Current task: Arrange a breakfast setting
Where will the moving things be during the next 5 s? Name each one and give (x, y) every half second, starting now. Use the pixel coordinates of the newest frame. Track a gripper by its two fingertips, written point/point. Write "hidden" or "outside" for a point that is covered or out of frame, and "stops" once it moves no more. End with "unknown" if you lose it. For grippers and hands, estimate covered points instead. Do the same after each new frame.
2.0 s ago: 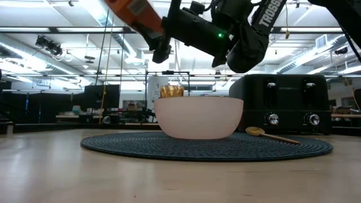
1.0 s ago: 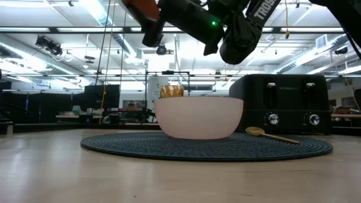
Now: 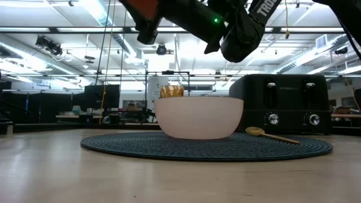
orange Pumpkin O's cereal box: (139, 6) (146, 3) hidden hidden hidden hidden hidden hidden hidden (280, 3) (274, 5)
robot's left gripper: outside outside outside outside outside outside outside outside outside outside (152, 19)/(154, 4)

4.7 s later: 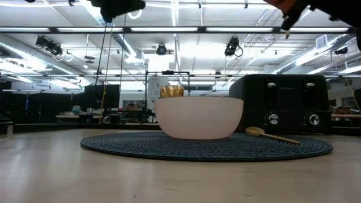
orange Pumpkin O's cereal box: (280, 3) (271, 7) (287, 6) (287, 5) (287, 5) hidden hidden hidden hidden hidden hidden
robot's left gripper: (147, 5)/outside (155, 19)/(158, 4) (159, 47)/(163, 34) (154, 83)/(162, 72) (150, 85)/(164, 79) (192, 2)/outside outside outside outside outside outside

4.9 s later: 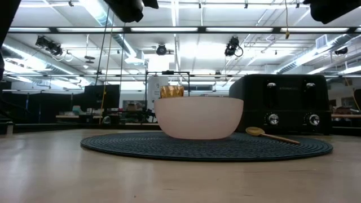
orange Pumpkin O's cereal box: hidden hidden hidden hidden (164, 5) (130, 10) (106, 27) (118, 50) (122, 58) (116, 35) (134, 47)
robot's left gripper: outside outside outside outside outside outside (74, 25)/(56, 10) (75, 48)/(57, 40) (77, 52)/(61, 45) (75, 31)/(58, 19) (88, 41)/(72, 28)
robot's right gripper: outside outside outside outside outside outside outside outside/(229, 7) (187, 10)/(191, 25) (180, 20)/(182, 24) (193, 9)/(195, 22)

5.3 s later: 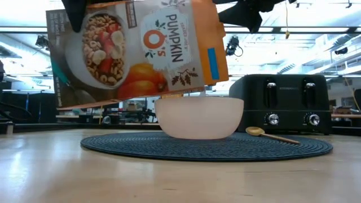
orange Pumpkin O's cereal box: (137, 51) (136, 50) (135, 50) (146, 38) (148, 40) (143, 48) (141, 52) (139, 52) (136, 46) (133, 41) (136, 38)
robot's left gripper: (93, 45)/(79, 33) (91, 44)/(76, 31) (88, 46)/(76, 30) (99, 29)/(86, 11) (105, 35)/(92, 22) (99, 43)/(85, 32) (100, 44)/(86, 33) (97, 40)/(84, 28) (93, 33)/(78, 19) stops
robot's right gripper: (211, 2)/(212, 20) outside outside outside/(179, 0) outside (166, 4)/(173, 11) (166, 5)/(171, 12) (166, 1)/(171, 8) outside/(166, 1) outside/(166, 4) outside

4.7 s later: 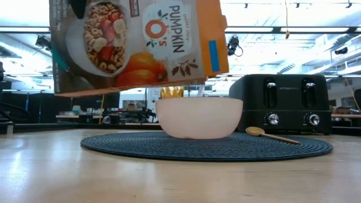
orange Pumpkin O's cereal box: (136, 36) (135, 39) (133, 43) (129, 46) (133, 44) (132, 44) (130, 46) (128, 48) (129, 47) stops
robot's right gripper: outside outside outside/(165, 5) (159, 0)/(164, 10) outside/(163, 4) outside outside outside/(162, 3) (159, 5)/(163, 15) (163, 4)/(167, 13) (170, 5)/(175, 14)

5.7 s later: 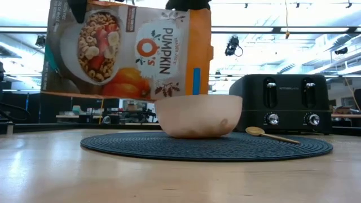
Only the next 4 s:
orange Pumpkin O's cereal box: (128, 49) (128, 45) (128, 41) (130, 40) (131, 41) (131, 43) (128, 43) (127, 40) (126, 35)
robot's left gripper: (94, 36)/(83, 23) (93, 34)/(82, 21) (91, 31)/(80, 17) (90, 30)/(78, 16) (91, 31)/(80, 17) (93, 31)/(81, 17) (92, 32)/(80, 17) (92, 31)/(80, 17) (89, 28)/(73, 13)
robot's right gripper: (165, 8)/(170, 16) (163, 5)/(169, 14) outside/(167, 8) outside/(170, 7) outside/(175, 6) outside/(183, 0) (193, 1)/(196, 11) (203, 2)/(204, 15) outside/(182, 7)

